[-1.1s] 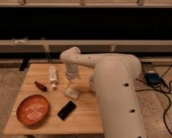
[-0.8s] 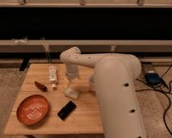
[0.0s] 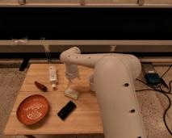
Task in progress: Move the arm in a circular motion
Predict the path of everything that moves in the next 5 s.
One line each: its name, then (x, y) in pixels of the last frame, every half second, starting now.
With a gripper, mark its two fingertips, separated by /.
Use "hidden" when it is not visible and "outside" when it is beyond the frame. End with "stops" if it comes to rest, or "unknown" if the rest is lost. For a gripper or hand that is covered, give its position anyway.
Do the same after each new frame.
robot's right gripper: (78, 81)/(66, 91) (78, 81)/(66, 91) (78, 81)/(66, 91) (77, 79)/(66, 89) (64, 74)/(53, 85) (48, 79)/(38, 94) (33, 89)/(27, 109) (31, 101)/(25, 125) (54, 102)/(46, 127) (83, 100)/(73, 121) (103, 89)/(91, 104)

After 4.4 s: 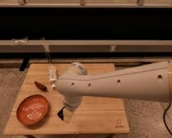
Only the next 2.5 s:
robot's right gripper: (77, 101)/(67, 124) (100, 91)/(89, 107) (111, 79)/(98, 91) (106, 65)/(94, 74) (90, 59)/(79, 69) (67, 61)/(59, 73)

